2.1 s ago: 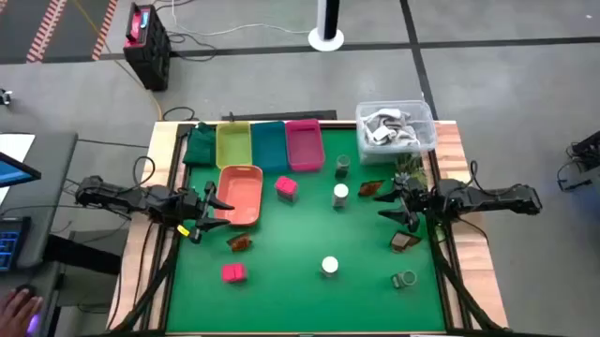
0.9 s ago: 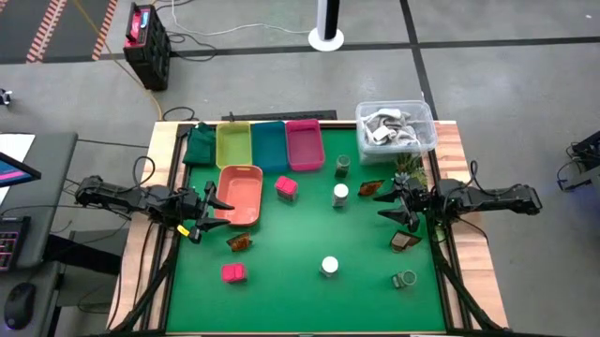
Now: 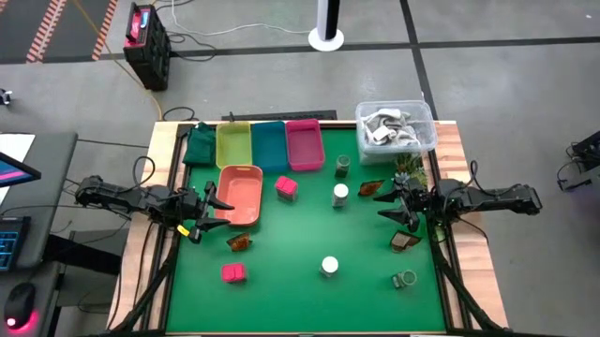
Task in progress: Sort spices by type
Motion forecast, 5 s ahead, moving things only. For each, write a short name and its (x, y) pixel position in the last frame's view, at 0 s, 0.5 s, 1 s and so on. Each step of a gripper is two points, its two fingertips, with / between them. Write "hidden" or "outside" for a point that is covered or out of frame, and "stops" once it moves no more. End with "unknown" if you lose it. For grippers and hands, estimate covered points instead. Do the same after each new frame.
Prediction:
white-capped spice jar: (340, 196) (340, 196) (340, 196) (340, 196) (340, 196) (340, 196) (340, 196) (340, 196) (333, 192) (322, 185) (311, 178)
robot's left gripper: (234, 213)/(231, 224) (234, 213)/(231, 224) (228, 204)/(224, 216) (227, 198)/(224, 209) (225, 193)/(223, 204) (225, 180)/(226, 192) (232, 182)/(234, 193) stops
robot's right gripper: (378, 212)/(374, 198) (378, 212)/(374, 198) (379, 211)/(374, 197) (381, 208)/(375, 195) (385, 198)/(379, 187) (372, 193)/(375, 179) (349, 193)/(353, 175) (338, 200)/(340, 177) (338, 205)/(338, 184) (335, 201)/(335, 189) (312, 184)/(313, 170)

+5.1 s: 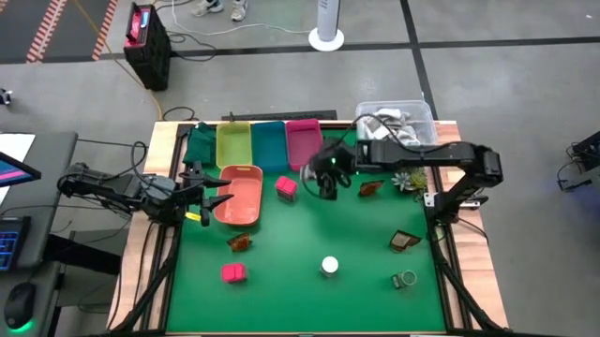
white-capped spice jar: (308, 177) (306, 162) (304, 146) (302, 134) stops
robot's right gripper: (308, 175)/(310, 162) (295, 136)/(298, 124) (296, 138)/(301, 127) (294, 137)/(299, 124) (290, 145)/(292, 130) (289, 217)/(285, 199) (307, 253)/(306, 233) (319, 253)/(320, 233) (325, 270)/(326, 249) (338, 264)/(339, 243) (341, 269)/(343, 250)

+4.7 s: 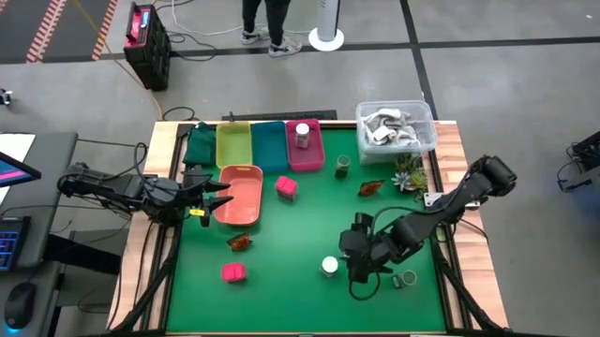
white-capped spice jar: (329, 267) (329, 267) (329, 267) (329, 267) hidden hidden hidden hidden hidden (303, 162) (304, 151)
robot's right gripper: (339, 259)/(342, 240) (342, 274)/(344, 256) (346, 272)/(347, 252) (337, 273)/(337, 250) (333, 274)/(331, 249) (330, 275)/(325, 250) (327, 275)/(322, 255) (323, 263)/(320, 249) (308, 222)/(307, 208) (302, 172)/(303, 159) (302, 147)/(306, 134)

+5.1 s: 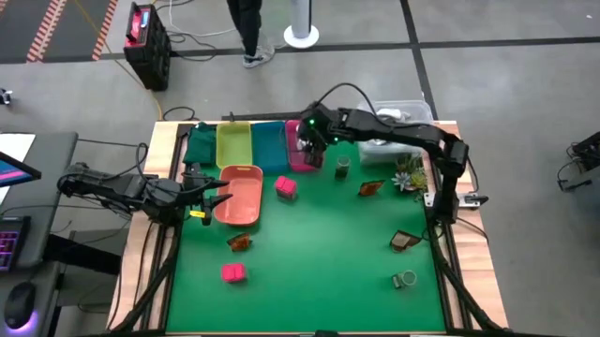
brown spice packet: (239, 242) (239, 242) (239, 242) (239, 242) (239, 242) (239, 242) (239, 242) (244, 241) (255, 228) (253, 191) (245, 179)
robot's left gripper: (230, 184)/(232, 195) (230, 184)/(232, 194) (230, 184)/(232, 195) (230, 184)/(233, 195) (243, 205)/(243, 216) (243, 230)/(244, 242) (241, 233)/(243, 245) (240, 245)/(240, 245) (255, 229)/(255, 229) (248, 185)/(248, 185) (243, 182)/(243, 182)
robot's right gripper: (303, 149)/(306, 136) (302, 153)/(306, 142) (304, 157)/(309, 142) (305, 145)/(310, 129) (304, 179)/(307, 159) (310, 189)/(316, 171) (312, 182)/(321, 163) (312, 186)/(321, 168) stops

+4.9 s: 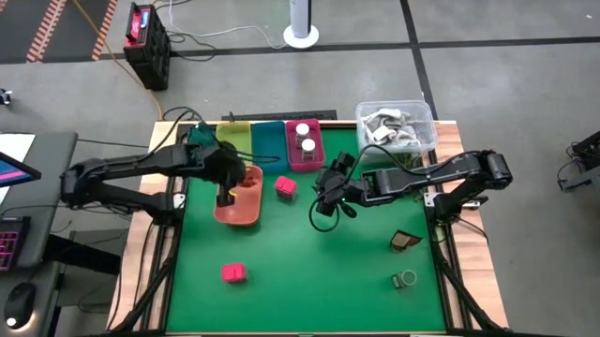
pink-lidded spice container: (233, 273) (233, 273) (233, 273) (233, 273) (233, 273) (233, 273) (233, 274) (234, 274) (237, 272) (239, 270) (253, 225)
robot's left gripper: (243, 181)/(243, 181) (240, 183)/(240, 183) (241, 176)/(241, 180) (241, 169)/(241, 179) (252, 186)/(252, 197) (241, 252)/(239, 265) (241, 266)/(240, 285) (237, 260)/(238, 282) (237, 264)/(238, 285) (236, 264)/(237, 278) (257, 225)/(257, 239)

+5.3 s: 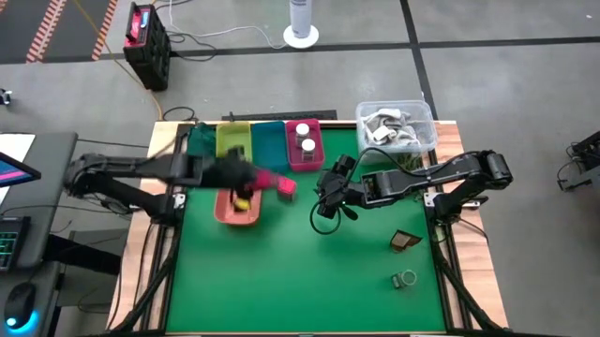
pink-lidded spice container: (265, 181) (263, 139) (254, 130) (243, 130) (234, 130) stops
robot's left gripper: (262, 172)/(264, 185) (263, 127)/(267, 138) (247, 123)/(249, 133) (233, 122)/(236, 133) (233, 127)/(236, 137) (233, 132)/(237, 142) (234, 131)/(239, 141) (238, 122)/(243, 132) (236, 126)/(240, 137) (235, 124)/(241, 138) (253, 134)/(255, 151)

